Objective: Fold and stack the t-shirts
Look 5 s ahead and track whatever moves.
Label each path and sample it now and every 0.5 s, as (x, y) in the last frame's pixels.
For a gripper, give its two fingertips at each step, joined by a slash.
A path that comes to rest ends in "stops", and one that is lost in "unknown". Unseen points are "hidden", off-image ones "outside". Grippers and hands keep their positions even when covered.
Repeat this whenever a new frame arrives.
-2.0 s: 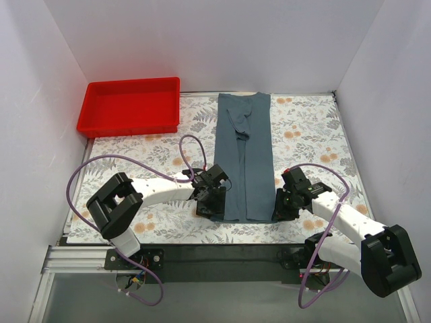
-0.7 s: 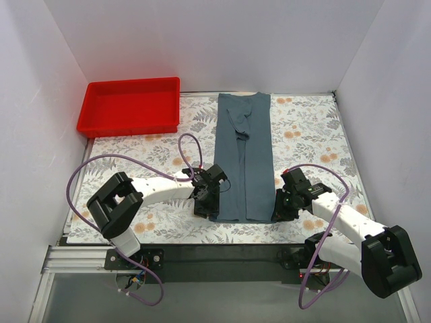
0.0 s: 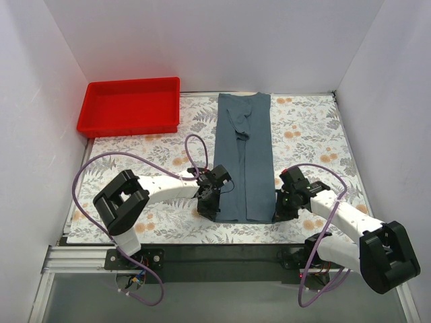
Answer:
blue-grey t-shirt: (244, 159) (240, 178) (240, 157) stops
robot's left gripper: (216, 219)/(216, 219) (203, 240)/(203, 240) (210, 176)/(210, 176) (211, 166)/(211, 166) (213, 162)/(213, 162) (208, 167)/(217, 161) (222, 178)/(225, 176) (221, 197)/(223, 196) (217, 196)/(219, 195) (223, 160)/(226, 158) (212, 181)/(216, 178)
robot's right gripper: (273, 220)/(273, 220) (275, 236)/(275, 236) (269, 182)/(269, 182) (270, 166)/(270, 166) (270, 168)/(270, 168) (267, 167)/(272, 167) (254, 166)/(258, 165) (253, 174)/(257, 173) (258, 143)/(262, 142) (269, 162)/(273, 163) (264, 172)/(267, 173)

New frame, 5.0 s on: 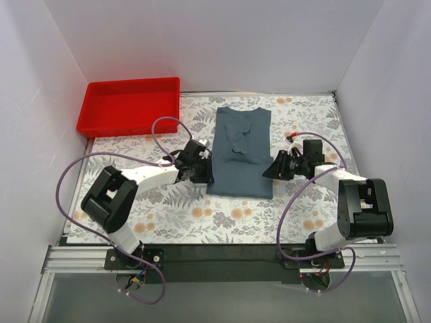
blue-grey t-shirt: (241, 154) (241, 155) (241, 155) (241, 157) (242, 160) stops
robot's left gripper: (211, 182)/(215, 179) (226, 181)/(227, 180) (219, 193)/(219, 193) (218, 193)/(218, 193) (214, 205)/(214, 205) (203, 201)/(210, 190) (204, 204)/(213, 195) (209, 201)/(217, 195) (213, 199)/(217, 196) stops
robot's right gripper: (263, 174)/(266, 175) (237, 188)/(239, 187) (244, 194)/(245, 194) (258, 195)/(259, 195) (258, 198)/(260, 199) (264, 189)/(271, 189) (276, 196)/(287, 198) (271, 205)/(283, 207) (266, 209)/(278, 210) (266, 207)/(277, 209) (265, 201)/(276, 203)

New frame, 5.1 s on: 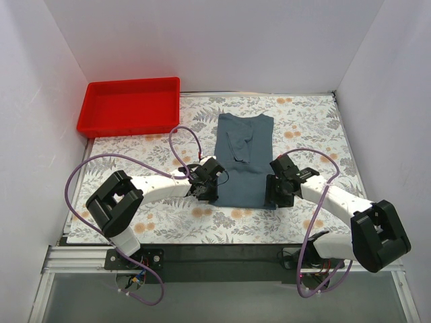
blue-grey t-shirt: (243, 163) (243, 163) (243, 163) (229, 194) (226, 181) (226, 174) (225, 171) (224, 168) (223, 166) stops
robot's left gripper: (214, 199)/(216, 197) (215, 199)/(217, 197) (217, 200)/(217, 200) (203, 237)/(203, 237) (199, 203)/(199, 203) (199, 170)/(199, 170) (196, 160)/(196, 160) (198, 157)/(198, 157) (200, 159)/(200, 159) (196, 157)/(203, 149) (204, 155)/(208, 150)
robot's right gripper: (266, 203)/(277, 205) (268, 207)/(276, 208) (268, 206)/(268, 206) (269, 229)/(269, 229) (257, 189)/(257, 189) (253, 154)/(253, 154) (248, 147)/(248, 147) (250, 147)/(250, 147) (252, 157)/(252, 157) (249, 151)/(256, 150) (240, 151)/(246, 150)

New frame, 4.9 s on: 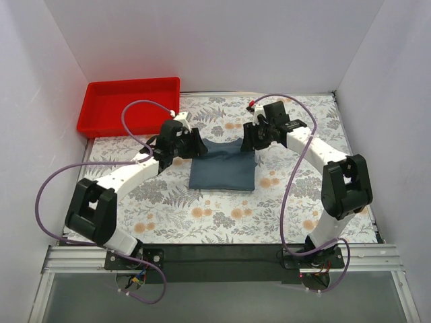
blue-grey t-shirt: (223, 166) (223, 164) (223, 163) (222, 162) (222, 161) (222, 162) (222, 162) (222, 163) (222, 163) (220, 162) (242, 155)
robot's left gripper: (202, 152)/(207, 146) (208, 148)/(209, 146) (205, 146)/(210, 137) (204, 157)/(207, 152) (202, 155)/(205, 147) (204, 177)/(204, 176) (202, 171)/(203, 168) (196, 184)/(199, 179) (179, 173)/(188, 159) (173, 177)/(182, 163) (172, 180)/(182, 166)
robot's right gripper: (242, 149)/(248, 147) (239, 146)/(244, 145) (240, 138)/(244, 138) (237, 158)/(239, 159) (240, 146)/(242, 147) (230, 171)/(232, 173) (231, 168)/(233, 169) (234, 183)/(236, 184) (245, 152)/(253, 152) (245, 165)/(253, 166) (248, 159)/(248, 159)

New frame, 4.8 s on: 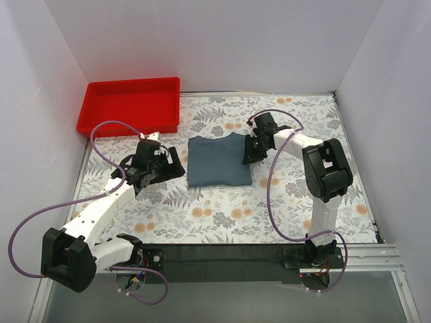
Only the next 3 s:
blue-grey t-shirt: (219, 161) (277, 146) (310, 138) (325, 136) stops
robot's left gripper: (172, 179)/(182, 165) (170, 182)/(179, 168) (170, 188)/(178, 174) (171, 187)/(179, 172) (165, 174)/(173, 158) (136, 166)/(145, 147) (121, 171)/(126, 156)
robot's right gripper: (244, 162)/(247, 162) (296, 139)/(296, 139) (341, 134)/(341, 134) (350, 128)/(355, 128) (345, 105)/(370, 106) (344, 138)/(376, 147) (346, 161)/(378, 172)

